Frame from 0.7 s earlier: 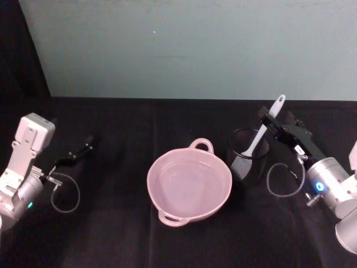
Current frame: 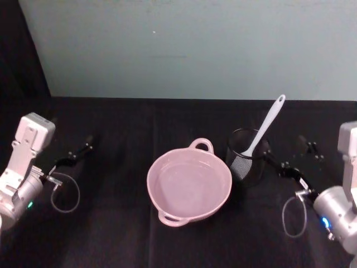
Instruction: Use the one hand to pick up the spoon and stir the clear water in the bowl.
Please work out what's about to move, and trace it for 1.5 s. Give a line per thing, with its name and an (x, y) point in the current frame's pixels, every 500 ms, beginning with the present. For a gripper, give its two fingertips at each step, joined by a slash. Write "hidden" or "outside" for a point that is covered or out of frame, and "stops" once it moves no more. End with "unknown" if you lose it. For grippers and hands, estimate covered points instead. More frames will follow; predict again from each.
white slotted spoon: (254, 145) (252, 142) (248, 140) (248, 140)
robot's right gripper: (265, 148)/(298, 141) (294, 149)/(332, 144) (295, 145)/(333, 140) (294, 146)/(331, 142)

